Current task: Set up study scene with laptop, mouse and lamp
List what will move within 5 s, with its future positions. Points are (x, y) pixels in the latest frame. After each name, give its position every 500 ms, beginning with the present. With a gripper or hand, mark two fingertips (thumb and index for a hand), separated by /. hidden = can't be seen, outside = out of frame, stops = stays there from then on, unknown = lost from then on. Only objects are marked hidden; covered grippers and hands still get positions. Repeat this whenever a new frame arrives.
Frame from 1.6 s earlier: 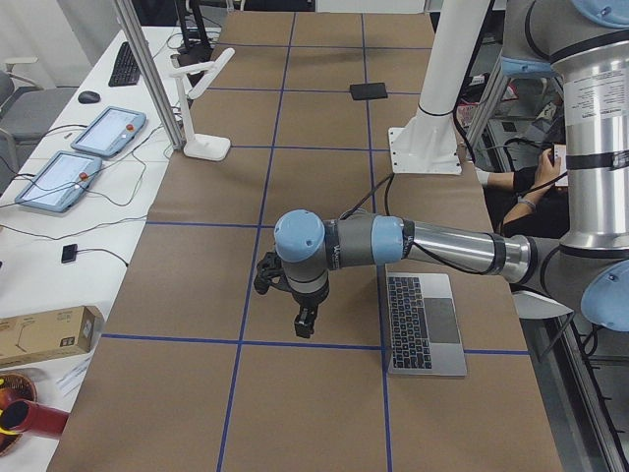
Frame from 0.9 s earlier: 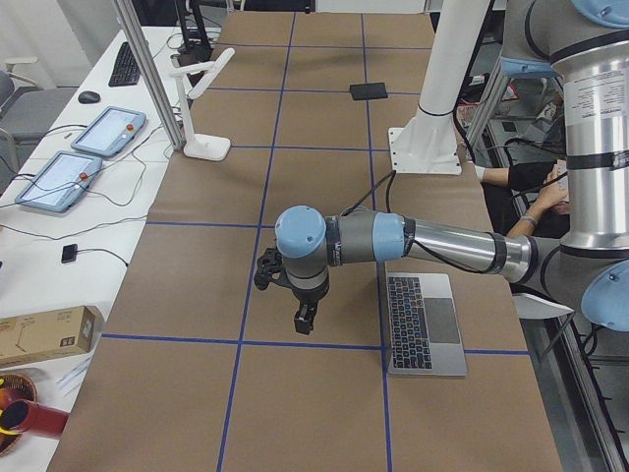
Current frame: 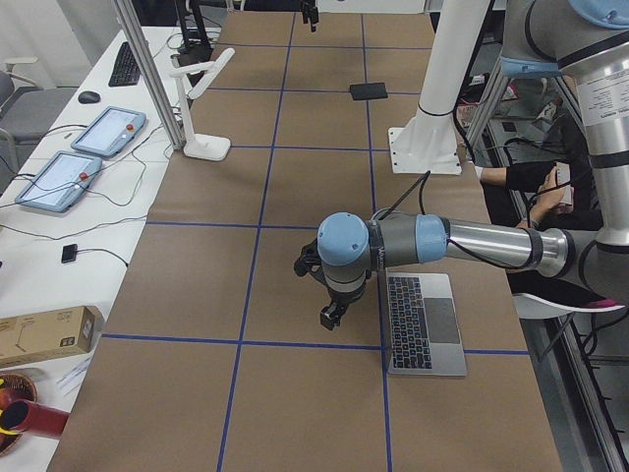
robot's left gripper: (336, 322)/(358, 292) (352, 319)/(378, 293) (355, 305)/(382, 281) (360, 290)/(386, 266) (361, 285)/(387, 262) (362, 283)/(389, 263) (364, 286)/(392, 267) (368, 290)/(396, 273) (370, 297)/(399, 283) (370, 302)/(400, 292) (371, 314)/(398, 308)

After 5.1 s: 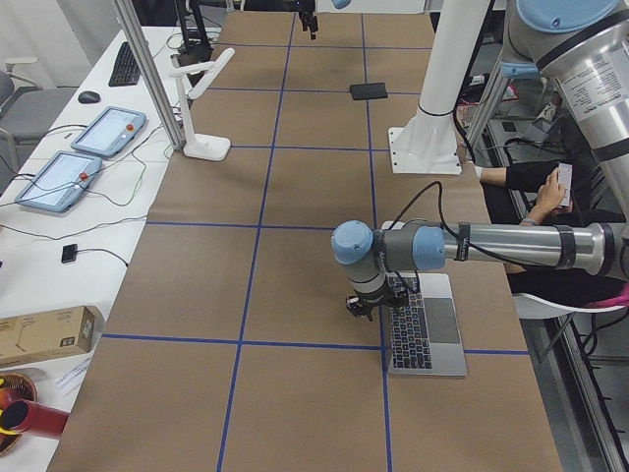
grey laptop: (421, 323) (421, 322) (422, 321) (421, 320) (414, 317) (392, 302) (346, 272) (301, 241) (282, 219) (274, 199) (266, 180)
robot's left gripper: (371, 318)/(398, 312) (372, 318)/(393, 315) (372, 318)/(390, 314) (378, 316)/(380, 315) (377, 312)/(379, 312) (362, 300)/(364, 300) (313, 267)/(314, 267) (255, 222)/(257, 222) (257, 179)/(259, 179) (247, 154)/(248, 154) (235, 153)/(236, 153)
robot's right gripper: (314, 38)/(306, 30) (312, 39)/(305, 31) (312, 39)/(305, 31) (312, 39)/(305, 31) (313, 38)/(305, 30) (310, 36)/(301, 28) (314, 33)/(305, 25) (322, 30)/(315, 22) (324, 29)/(317, 22) stops

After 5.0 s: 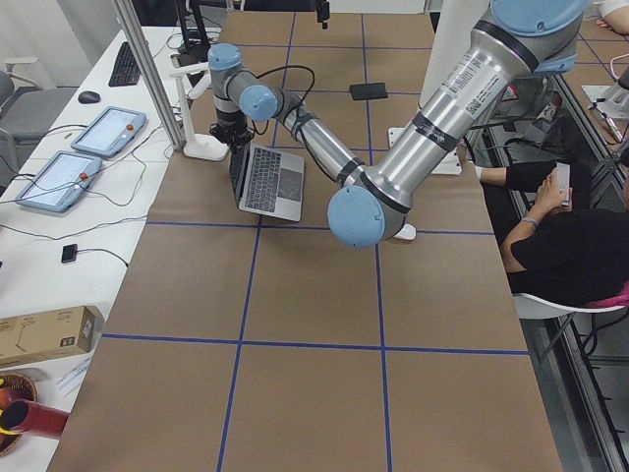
hand on the left: (560, 186)/(555, 169) (561, 185)/(556, 168) (561, 184)/(556, 167) (560, 184)/(555, 168) (559, 184)/(553, 169) (556, 184)/(551, 170) (551, 186)/(546, 171) (548, 186)/(544, 172) stops
hand on the right: (570, 189)/(565, 198) (570, 189)/(565, 198) (569, 189)/(564, 199) (568, 189)/(563, 199) (568, 189)/(563, 199) (565, 189)/(560, 199) (560, 190)/(555, 201) (558, 192)/(552, 202) (556, 195)/(550, 203) stops
robot's left gripper: (235, 153)/(236, 153) (235, 153)/(237, 153) (238, 158)/(240, 158) (238, 158)/(241, 159) (232, 145)/(253, 146) (248, 156)/(274, 150) (277, 196)/(295, 178) (313, 206)/(323, 184) (334, 210)/(342, 189) stops
robot's right gripper: (325, 27)/(321, 21) (325, 27)/(321, 21) (325, 28)/(320, 21) (325, 28)/(320, 22) (325, 29)/(321, 23) (335, 49)/(333, 42) (345, 64)/(342, 56) (353, 74)/(349, 65) (357, 81)/(352, 73) (360, 82)/(356, 74) (362, 85)/(358, 77)

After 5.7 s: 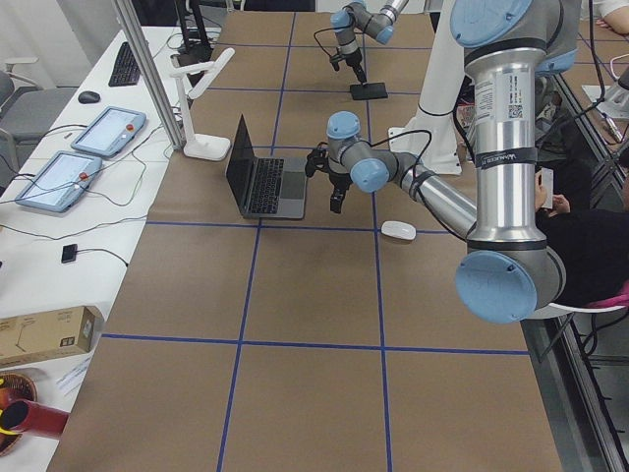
black mouse pad: (369, 91) (369, 91) (369, 91) (371, 93) (363, 91) (346, 87) (329, 83) (310, 80) (293, 75) (276, 67) (271, 72)
robot's left gripper: (337, 212)/(345, 191) (338, 212)/(346, 190) (338, 212)/(347, 190) (338, 211)/(347, 190) (338, 211)/(347, 189) (341, 214)/(349, 192) (354, 221)/(358, 199) (369, 219)/(371, 198) (378, 223)/(380, 202) (382, 226)/(384, 205) (382, 227)/(385, 206)
robot's right gripper: (366, 86)/(362, 79) (367, 86)/(362, 79) (367, 87)/(363, 81) (367, 86)/(366, 84) (365, 84)/(365, 84) (354, 79)/(354, 79) (328, 73)/(328, 73) (308, 70)/(308, 70) (284, 62)/(284, 61) (270, 54)/(270, 53) (268, 53)/(268, 52)

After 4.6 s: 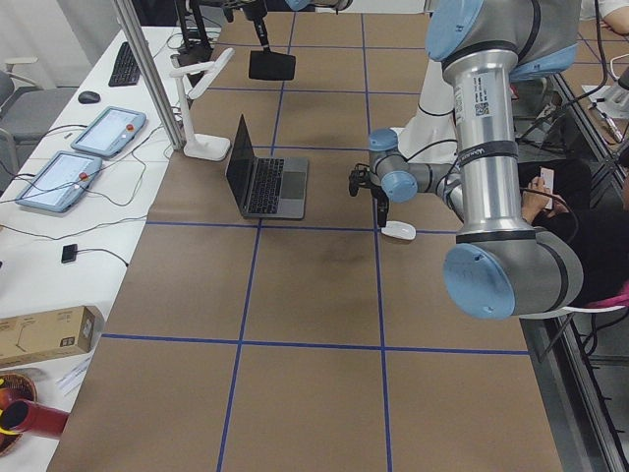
black mouse pad: (272, 66) (270, 74) (275, 100) (279, 126) stops
white computer mouse: (398, 230) (398, 230) (398, 230) (398, 230) (398, 230) (398, 230) (398, 230) (399, 229) (399, 228) (384, 211) (367, 191)
robot's left gripper: (382, 226)/(384, 206) (382, 227)/(385, 206) (381, 230)/(384, 209) (388, 235)/(391, 215) (391, 236)/(395, 216) (390, 239)/(394, 220) (391, 238)/(394, 223) (392, 238)/(395, 223) (393, 236)/(395, 222) (393, 225)/(395, 211) (377, 202)/(380, 188)
robot's right gripper: (269, 53)/(269, 53) (268, 53)/(268, 52) (269, 53)/(267, 45) (273, 53)/(269, 41) (276, 54)/(270, 42) (277, 55)/(271, 43) (279, 57)/(273, 45) stops

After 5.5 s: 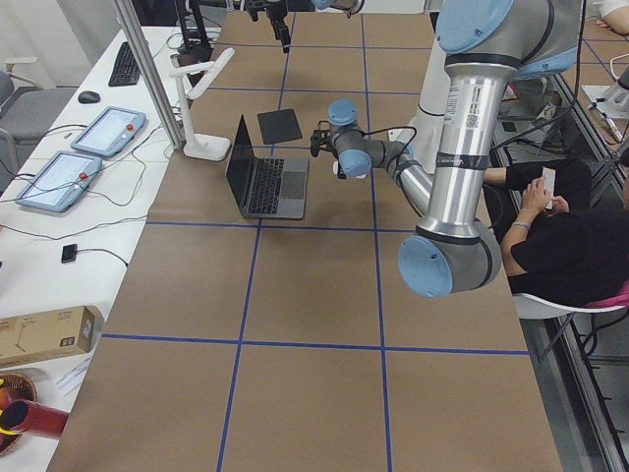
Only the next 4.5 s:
white computer mouse: (349, 170) (324, 143) (309, 132) (295, 123) (283, 117) (280, 120) (278, 126) hidden hidden hidden
robot's left gripper: (344, 177)/(346, 163) (319, 150)/(320, 137) (300, 134)/(301, 122) (286, 124)/(288, 113) (279, 122)/(281, 112) (275, 126)/(277, 115) (275, 126)/(277, 114) (277, 127)/(280, 111) (288, 138)/(294, 121) (270, 165)/(280, 147)
robot's right gripper: (287, 52)/(280, 40) (284, 41)/(278, 29) (284, 28)/(280, 16) (285, 27)/(280, 15) (285, 27)/(281, 14) (285, 26)/(282, 13) (285, 25)/(281, 12) (283, 22)/(279, 9) stops

